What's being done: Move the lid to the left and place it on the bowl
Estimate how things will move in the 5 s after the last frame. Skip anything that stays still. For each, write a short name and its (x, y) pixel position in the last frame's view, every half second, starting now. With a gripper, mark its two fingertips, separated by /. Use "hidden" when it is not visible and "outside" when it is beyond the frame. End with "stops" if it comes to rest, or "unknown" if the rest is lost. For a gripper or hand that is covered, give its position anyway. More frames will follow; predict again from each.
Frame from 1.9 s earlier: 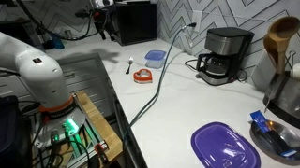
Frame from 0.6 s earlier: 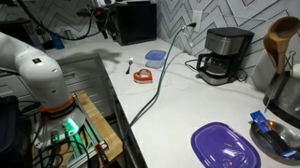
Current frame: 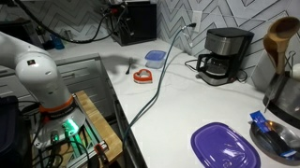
clear container with blue lid: (155, 59) (155, 59) (155, 59) (155, 59) (155, 59) (154, 58) (153, 56) (150, 53) (139, 47) (129, 40) (122, 36)
gripper: (133, 39)/(126, 35) (142, 49)/(136, 43) (147, 59)/(142, 53) (154, 61)/(149, 55) (157, 62)/(153, 56) (158, 62)/(156, 59) (157, 61)/(157, 60) (156, 54)/(156, 54) (148, 44)/(147, 44) (137, 37)/(136, 36) (127, 33)/(127, 33)

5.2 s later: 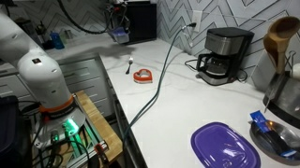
clear container with blue lid: (120, 35) (118, 35) (111, 37) (108, 39) stops
gripper: (127, 33)/(127, 33) (126, 33)/(125, 33) (118, 35)/(117, 34) (114, 36)/(114, 35) (113, 38)/(113, 38) (113, 37)/(112, 37) (113, 37)/(113, 37) (114, 40)/(113, 40) (114, 40)/(112, 39) (109, 33)/(105, 33) (101, 27)/(95, 28)

